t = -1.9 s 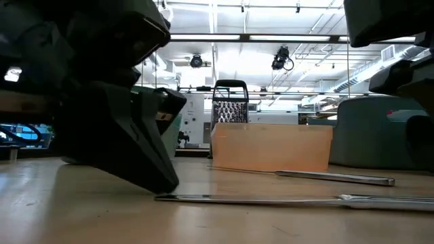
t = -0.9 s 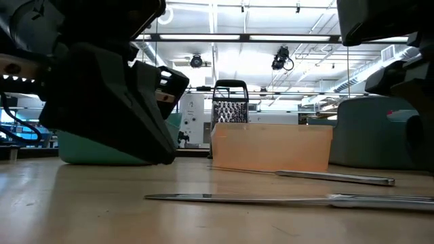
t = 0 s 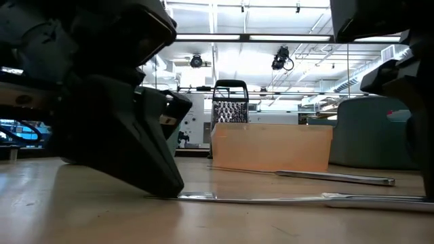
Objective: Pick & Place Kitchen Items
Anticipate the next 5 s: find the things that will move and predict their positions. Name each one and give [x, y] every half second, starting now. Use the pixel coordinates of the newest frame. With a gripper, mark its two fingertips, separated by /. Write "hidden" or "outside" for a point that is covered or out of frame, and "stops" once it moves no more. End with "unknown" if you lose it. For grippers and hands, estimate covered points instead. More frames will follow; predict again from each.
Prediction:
silver table knife: [317, 200] [326, 201] [330, 201] [331, 201] [332, 201] [330, 198] [324, 190] [323, 178] [322, 178] [319, 178] [311, 173]
robot's left gripper: [162, 219]/[162, 219] outside outside outside outside outside [177, 199]/[174, 201] [165, 191]/[163, 192] [178, 178]/[177, 179] [242, 103]/[233, 104] [249, 132]/[230, 141]

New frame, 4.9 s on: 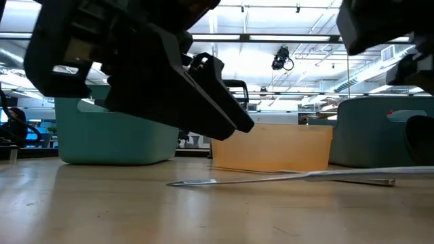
silver table knife: [313, 176] [300, 158] [301, 156] [302, 158] [299, 173] [294, 172] [289, 171] [284, 169] [281, 169] [279, 169] hidden
robot's left gripper: [248, 131]/[230, 139] [256, 175]/[239, 198] [259, 186]/[249, 199] [257, 189]/[252, 196] [252, 195]/[252, 195] [255, 191]/[255, 192] [257, 190]/[256, 191] [244, 182]/[238, 188] [149, 49]/[126, 41] [87, 5]/[86, 4] [91, 31]/[91, 31]
robot's right gripper: outside outside outside outside/[424, 143] [396, 132]/[374, 146] [411, 173]/[383, 176] [430, 210]/[410, 205] [422, 208]/[419, 207] [416, 207]/[412, 206] [394, 204]/[391, 203] [296, 146]/[295, 147]

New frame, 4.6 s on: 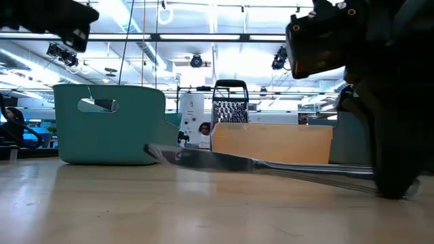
silver table knife: [278, 169] hidden hidden hidden hidden [357, 7] hidden [279, 64] [279, 85] [276, 115] hidden
robot's left gripper: [90, 16]/[90, 15] [91, 36]/[90, 35] [91, 38]/[90, 38] [91, 38]/[90, 37] [91, 38]/[90, 38] [93, 40]/[93, 40] [94, 41]/[93, 41] [98, 45]/[97, 45] stops
robot's right gripper: [386, 203]/[384, 202] [277, 107]/[276, 109] outside outside outside [352, 14]/[351, 15] outside [311, 45]/[311, 46] [301, 92]/[302, 93] [300, 115]/[302, 117] [284, 139]/[285, 140]

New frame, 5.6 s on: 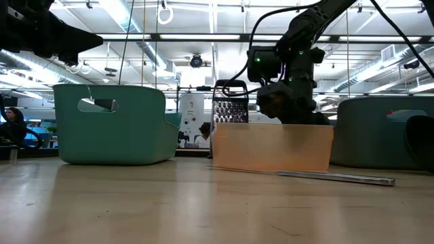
robot's left gripper: [97, 45]/[96, 44] [97, 45]/[96, 44] [97, 45]/[96, 44] [97, 45]/[97, 44] [97, 48]/[97, 47] [98, 52]/[98, 52] stops
robot's right gripper: [288, 152]/[290, 153] [286, 151]/[289, 153] [267, 118]/[272, 121] outside/[275, 0] outside [336, 9]/[336, 9] [336, 20]/[336, 20] outside outside outside outside

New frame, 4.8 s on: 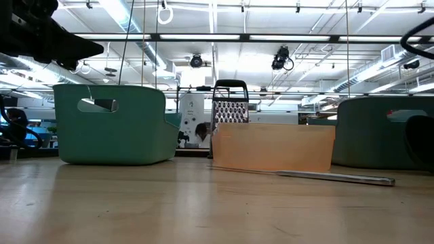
black ladle: [424, 144] [423, 143] [400, 111] [359, 65] [304, 31] [290, 33] [309, 47] [333, 64] [340, 87] [335, 114] hidden
green plastic basket: [384, 134] [384, 134] [384, 134] [384, 134] [379, 134] [374, 135] [374, 135] [374, 135] [374, 135] [374, 135] [370, 134]
robot's right gripper: outside outside outside [419, 89]/[418, 91] [308, 52]/[307, 55] [286, 45]/[285, 45] [316, 51]/[315, 49] [339, 67]/[337, 65] [351, 84]/[349, 83] [346, 110]/[343, 109] [347, 121]/[343, 119]

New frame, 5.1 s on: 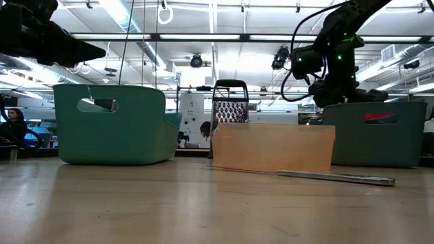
robot's right gripper: [347, 122]/[340, 119] [340, 112]/[331, 107] [324, 83]/[324, 84] [360, 95]/[352, 100] [349, 111]/[344, 113] [343, 124]/[339, 124] [348, 122]/[348, 123] [352, 121]/[351, 121] [355, 117]/[352, 121] [333, 86]/[331, 93] [291, 3]/[290, 22]

